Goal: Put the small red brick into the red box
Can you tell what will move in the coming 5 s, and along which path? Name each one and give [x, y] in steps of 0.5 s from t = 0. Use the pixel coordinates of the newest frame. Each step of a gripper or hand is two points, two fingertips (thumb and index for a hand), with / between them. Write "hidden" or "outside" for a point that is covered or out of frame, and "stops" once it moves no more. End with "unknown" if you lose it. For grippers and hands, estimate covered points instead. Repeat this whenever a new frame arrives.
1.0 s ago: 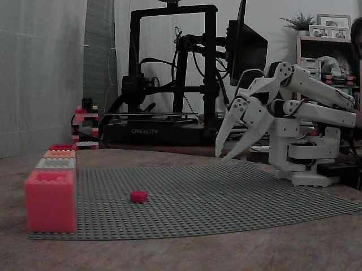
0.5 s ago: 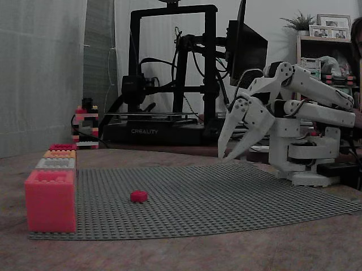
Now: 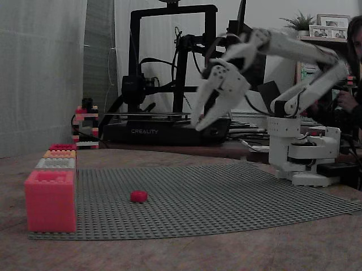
small red brick: [139, 196] [139, 196] [139, 196] [139, 196] [138, 194] [134, 187] [94, 136] [75, 121] [64, 130] hidden hidden
human hand: [340, 92]/[337, 99] [330, 88]/[328, 92] [328, 88]/[326, 93] [325, 89]/[324, 93] [325, 89]/[323, 94] [326, 89]/[324, 93] [323, 88]/[320, 92] [321, 88]/[317, 92] [319, 89]/[315, 94] [319, 89]/[315, 94] [329, 86]/[325, 91]
gripper: [193, 128]/[192, 127] [173, 162]/[161, 161] [156, 184]/[143, 186] [146, 199]/[132, 201] [146, 201]/[141, 202] [140, 191]/[134, 192] [82, 121]/[77, 117] [74, 128]/[70, 123] [63, 136]/[60, 131] [63, 137]/[57, 129] [71, 122]/[71, 122]

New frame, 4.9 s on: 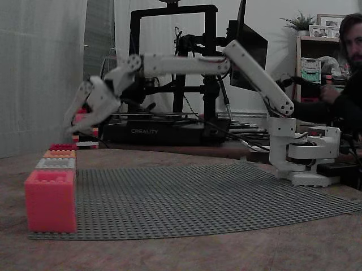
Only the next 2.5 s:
human hand: [324, 85]/[321, 90] [347, 91]/[343, 96] [351, 104]/[347, 109] [355, 108]/[352, 113] [354, 109]/[352, 113] outside
gripper: [66, 131]/[65, 131] [154, 139]/[154, 139] [225, 169]/[225, 169] [225, 163]/[225, 163] stops

